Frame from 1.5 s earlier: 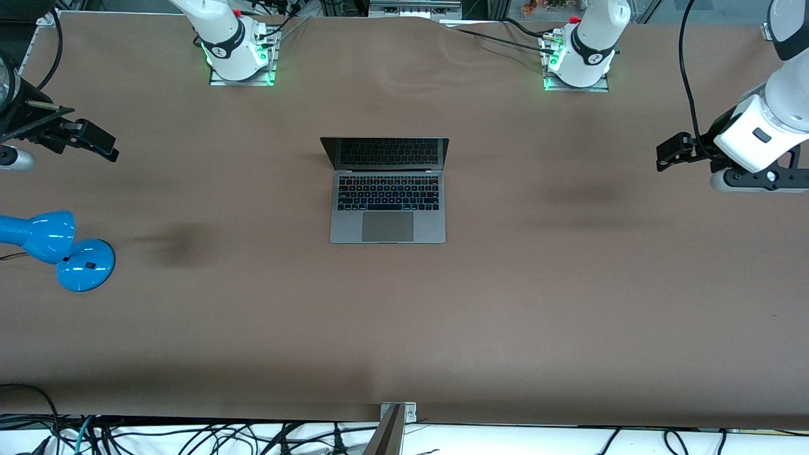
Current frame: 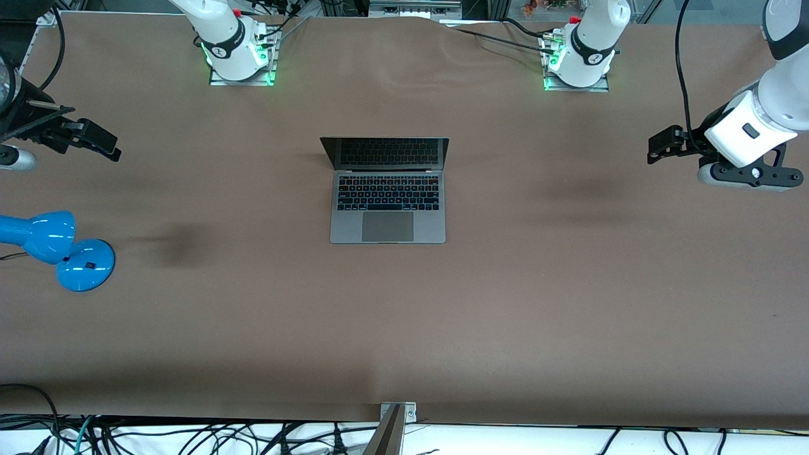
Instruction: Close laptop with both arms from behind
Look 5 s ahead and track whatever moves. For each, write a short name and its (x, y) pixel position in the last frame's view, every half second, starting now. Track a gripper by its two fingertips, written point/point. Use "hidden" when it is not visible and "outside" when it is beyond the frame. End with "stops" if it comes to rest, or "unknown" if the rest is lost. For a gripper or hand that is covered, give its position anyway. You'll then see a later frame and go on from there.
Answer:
robot's left gripper: (650, 160)/(698, 164) (627, 156)/(674, 162) (565, 142)/(611, 145) (499, 122)/(543, 119) (451, 113)/(491, 109) (434, 106)/(453, 104) (443, 114)/(444, 114) (443, 112)/(443, 112) (439, 119)/(440, 119) (437, 134)/(437, 134) (433, 152)/(433, 152)
robot's right gripper: (68, 150)/(116, 157) (69, 150)/(117, 157) (69, 150)/(117, 157) (69, 149)/(117, 156) (85, 140)/(133, 144) (172, 119)/(217, 113) (264, 106)/(294, 101) (318, 110)/(319, 110) (327, 121)/(327, 121) (334, 137)/(334, 137) (333, 156)/(333, 156)

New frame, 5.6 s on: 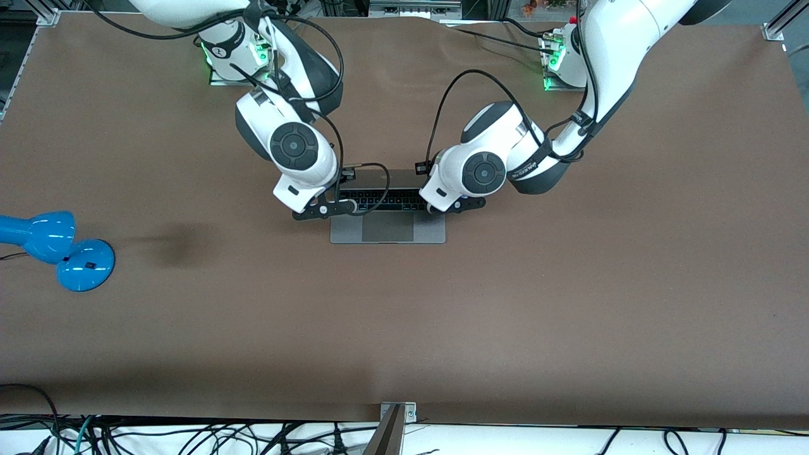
robot's left gripper: (433, 163)/(434, 163) (432, 187)/(433, 187) (439, 198)/(439, 198) (439, 207)/(439, 207) (438, 211)/(439, 210) (430, 220)/(452, 215) (442, 205)/(477, 198) (480, 170)/(524, 168) (581, 141)/(632, 145) (661, 134)/(712, 138) (674, 133)/(722, 136)
robot's right gripper: (330, 183)/(330, 183) (332, 205)/(332, 205) (330, 223)/(331, 223) (337, 233)/(337, 233) (340, 238)/(341, 238) (323, 248)/(336, 247) (254, 239)/(292, 237) (197, 231)/(239, 232) (138, 210)/(185, 216) (67, 165)/(116, 173) (50, 135)/(101, 144)

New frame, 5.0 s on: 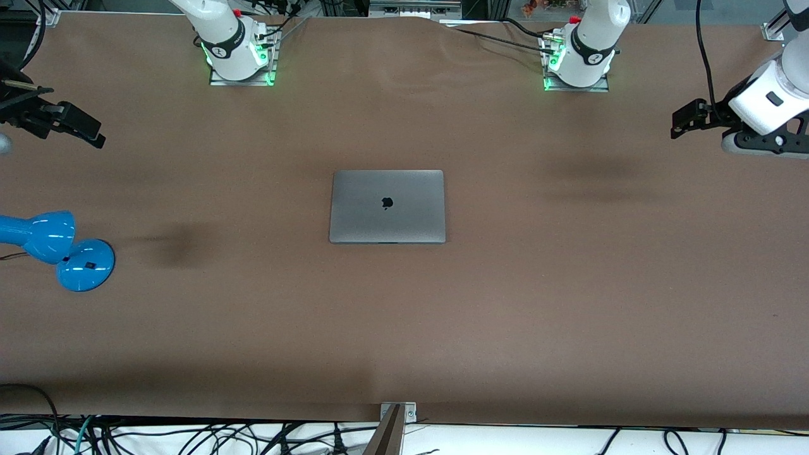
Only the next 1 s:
robot's left gripper: (674, 135)/(722, 138) (641, 122)/(689, 125) (643, 133)/(692, 134)
robot's right gripper: (49, 135)/(100, 144) (56, 157)/(106, 166) (57, 165)/(106, 174)

